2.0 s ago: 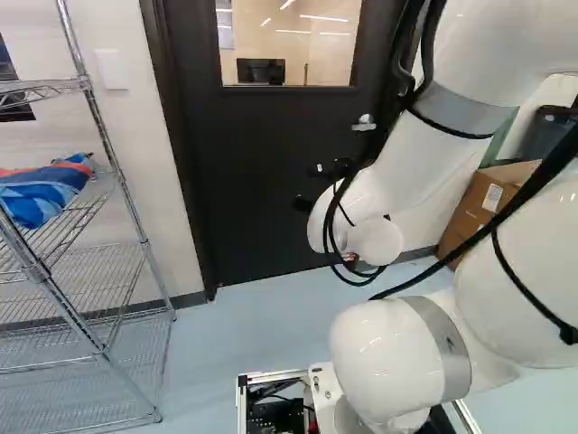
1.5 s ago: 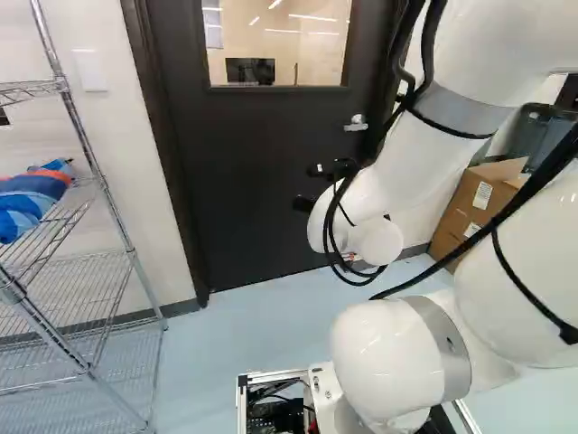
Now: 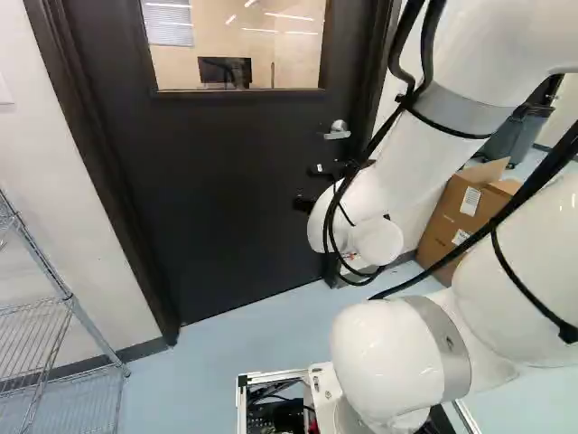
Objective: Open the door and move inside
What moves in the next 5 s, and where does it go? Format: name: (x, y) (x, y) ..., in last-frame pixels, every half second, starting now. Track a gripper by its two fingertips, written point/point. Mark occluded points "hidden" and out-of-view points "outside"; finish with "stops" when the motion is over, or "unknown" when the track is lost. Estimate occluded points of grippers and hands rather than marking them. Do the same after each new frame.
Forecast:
robot's right gripper: (299, 195)/(337, 194) (299, 192)/(337, 191) (300, 175)/(337, 175) (299, 160)/(335, 159) (297, 147)/(333, 147) (296, 133)/(330, 134) (291, 125)/(325, 125) (290, 133)/(324, 133) (290, 143)/(323, 143) (290, 151)/(322, 151) (296, 151)/(330, 151)

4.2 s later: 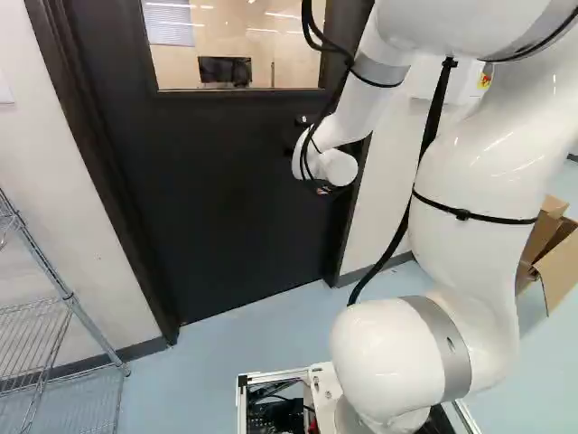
robot's right gripper: (290, 147)/(323, 147) (291, 153)/(324, 153) (298, 148)/(332, 148) (298, 138)/(334, 138) (301, 127)/(337, 127) (302, 122)/(337, 123) (301, 125)/(335, 126) (300, 135)/(333, 135) (300, 144)/(332, 144) (299, 152)/(330, 152) (302, 151)/(333, 153)

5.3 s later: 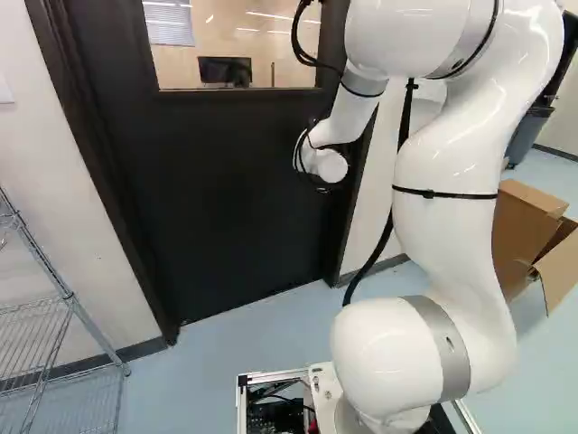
black door with window: (231, 139) (229, 138) (227, 137) (225, 136) (223, 134) (222, 134) (222, 134) (221, 134) (212, 131) (205, 130) (197, 128)
robot's right gripper: (307, 149)/(337, 154) (305, 146)/(334, 154) (297, 144)/(325, 151) (289, 142)/(317, 148) (281, 140)/(308, 147) (275, 141)/(303, 147) (260, 147)/(289, 147) (240, 153)/(268, 148) (230, 150)/(258, 145) (223, 147)/(250, 142) (224, 149)/(251, 144)

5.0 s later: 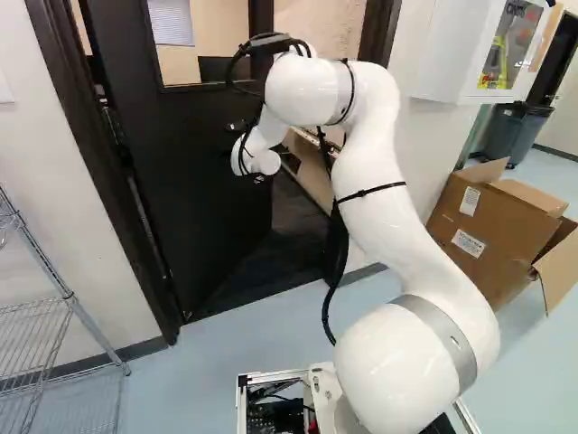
robot's right gripper: (224, 149)/(251, 144) (227, 153)/(255, 147) (234, 156)/(263, 150) (241, 160)/(271, 154) (248, 165)/(279, 159) (257, 169)/(290, 164) (269, 173)/(303, 168) (282, 176)/(318, 173) (288, 177)/(324, 174) stops

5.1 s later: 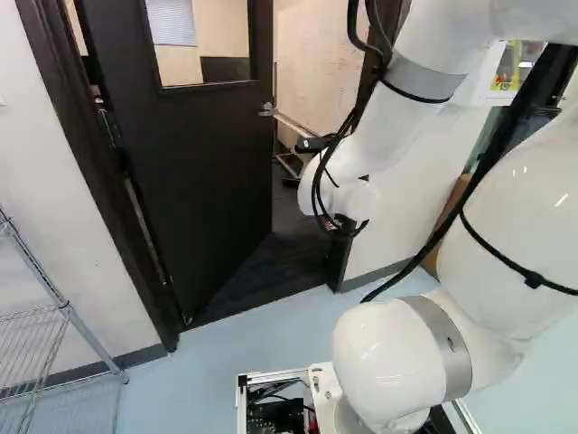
black door with window: (196, 129) (225, 132) (247, 136) (255, 142) (257, 148) (258, 150) (258, 150) (258, 150) (255, 149) (248, 147) (241, 146)
robot's right gripper: (288, 177)/(324, 174) (288, 177)/(324, 174) (288, 177)/(324, 174) (288, 177)/(324, 174) (288, 177)/(324, 174) (288, 177)/(324, 174) (289, 174)/(325, 173) (288, 170)/(324, 172) (286, 167)/(320, 170) (279, 164)/(313, 168) (271, 161)/(304, 165)

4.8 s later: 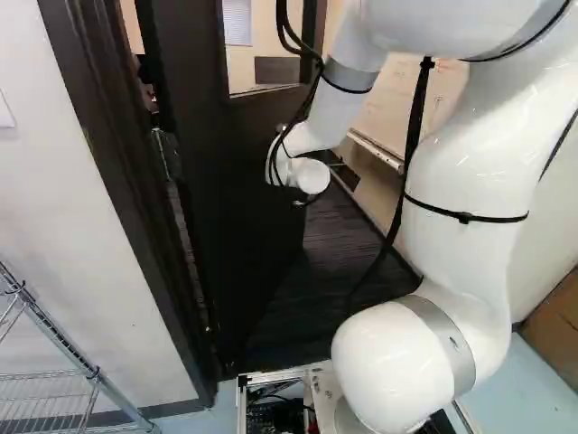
black door with window: (244, 146) (235, 144) (227, 144) (220, 142) (212, 141) (205, 140) (197, 140) (191, 140) (185, 140) (181, 140) (177, 140)
robot's right gripper: (274, 162)/(307, 166) (266, 160)/(298, 163) (258, 158)/(290, 160) (250, 156)/(282, 159) (242, 156)/(273, 157) (233, 155)/(264, 155) (224, 155)/(255, 153) (217, 155)/(248, 152) (210, 155)/(240, 151) (203, 156)/(234, 150) (203, 157)/(233, 150)

